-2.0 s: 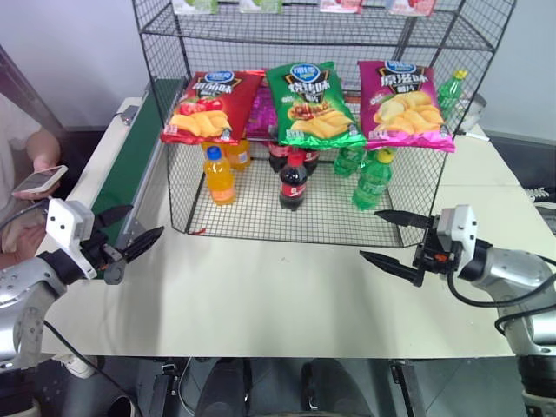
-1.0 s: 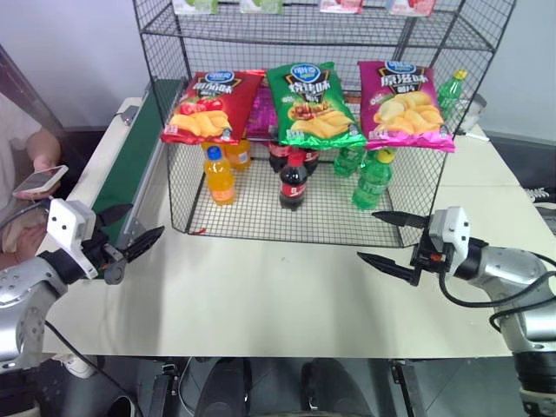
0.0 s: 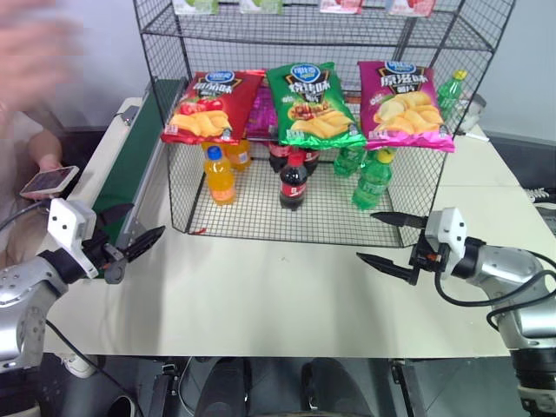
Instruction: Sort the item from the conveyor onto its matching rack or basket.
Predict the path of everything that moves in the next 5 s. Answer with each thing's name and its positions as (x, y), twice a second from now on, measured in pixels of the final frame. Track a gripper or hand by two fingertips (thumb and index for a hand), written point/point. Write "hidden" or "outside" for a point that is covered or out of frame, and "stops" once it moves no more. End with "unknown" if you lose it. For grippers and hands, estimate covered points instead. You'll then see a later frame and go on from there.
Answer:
green chip bag: (314, 106) (314, 106) (268, 99) (121, 73) (53, 91) (72, 91) (115, 81) (176, 94) (166, 96) (149, 108) (137, 125)
smartphone: (50, 182) (52, 184) (50, 184) hidden (30, 112) (47, 121) (57, 129) (71, 146) (70, 149) (60, 154) (49, 164)
left gripper: (135, 204)/(166, 226) (135, 206)/(167, 227) (135, 207)/(167, 228) (138, 209)/(169, 230) (139, 208)/(170, 229) (142, 206)/(173, 227) (146, 208)/(176, 229) (147, 211)/(177, 232) (149, 211)/(177, 234) (136, 201)/(167, 226) (112, 204)/(147, 235)
right gripper: (369, 215)/(355, 254) (369, 216)/(355, 255) (366, 217)/(353, 256) (366, 218)/(353, 257) (365, 215)/(353, 255) (364, 213)/(352, 252) (363, 215)/(351, 254) (361, 217)/(349, 256) (361, 216)/(349, 255) (356, 215)/(345, 254) (339, 213)/(329, 255)
hand on the right: (56, 56)/(76, 28) (274, 89)/(303, 113) (246, 114)/(272, 129) (99, 128)/(138, 135) (58, 124)/(74, 131) (72, 88)/(95, 87) (98, 53)/(112, 54) (161, 92)/(171, 101) (145, 97)/(156, 106) (91, 121)/(107, 129) outside
hand on the left: (48, 169)/(67, 181) outside outside outside (31, 122)/(80, 137) (32, 119)/(72, 127) (45, 130)/(80, 129) (69, 148)/(90, 157) (68, 150)/(88, 160) (61, 153)/(81, 163) (54, 154)/(67, 167)

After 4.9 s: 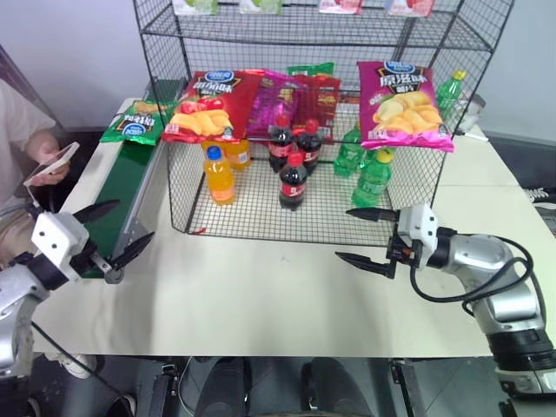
green chip bag: (139, 122) (130, 141) (122, 161) (112, 186) (99, 212) (87, 231) (81, 242) (100, 241) (164, 238) (211, 233) (243, 231)
smartphone: (51, 164) (41, 163) (33, 166) (30, 175) (24, 183) (27, 184) (33, 189) (36, 199) (39, 206) (38, 201) (37, 201)
left gripper: (121, 201)/(156, 231) (78, 217)/(113, 250) (51, 236)/(86, 270) (44, 244)/(78, 278) (49, 244)/(80, 275) (63, 250)/(78, 266) (76, 252)/(79, 258) (86, 240)/(90, 247) (132, 214)/(129, 220) (171, 201)/(167, 207) (205, 195)/(202, 202)
right gripper: (345, 212)/(334, 253) (314, 219)/(309, 263) (301, 222)/(298, 267) (301, 221)/(298, 266) (302, 221)/(299, 265) (304, 223)/(301, 268) (305, 223)/(303, 267) (309, 221)/(307, 262) (313, 235)/(323, 271) (296, 239)/(309, 274) (281, 240)/(289, 272)
hand on the left: (56, 155)/(69, 168) (46, 153)/(61, 164) (37, 157)/(54, 169) (33, 166)/(50, 177) (28, 173)/(45, 184) (32, 172)/(48, 186) (32, 174)/(49, 191) (30, 186)/(49, 185) (36, 190)/(51, 185) outside (37, 188)/(53, 183)

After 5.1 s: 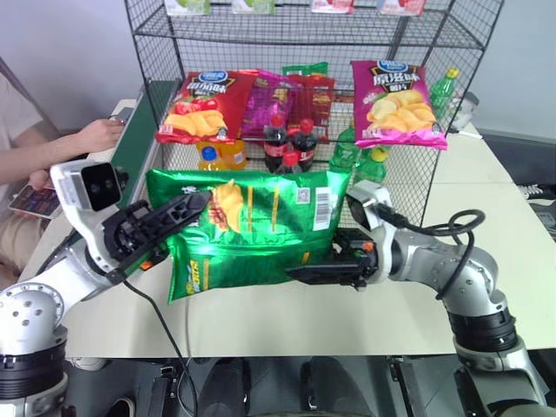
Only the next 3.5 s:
green chip bag: (248, 231) (265, 228) (271, 148) (314, 108) (317, 100) (303, 104) (299, 106) (297, 109)
left gripper: (212, 194)/(208, 201) (202, 209)/(187, 204) (172, 202)/(156, 183) (185, 202)/(163, 182) (189, 208)/(164, 190) (191, 214)/(167, 195) (190, 215)/(164, 197) (188, 215)/(160, 198)
right gripper: (278, 241)/(285, 272) (281, 248)/(283, 255) (318, 166)/(320, 159) (336, 115)/(339, 107) (337, 104)/(341, 96) (294, 127)/(328, 77) (275, 126)/(314, 74) (267, 123)/(305, 76)

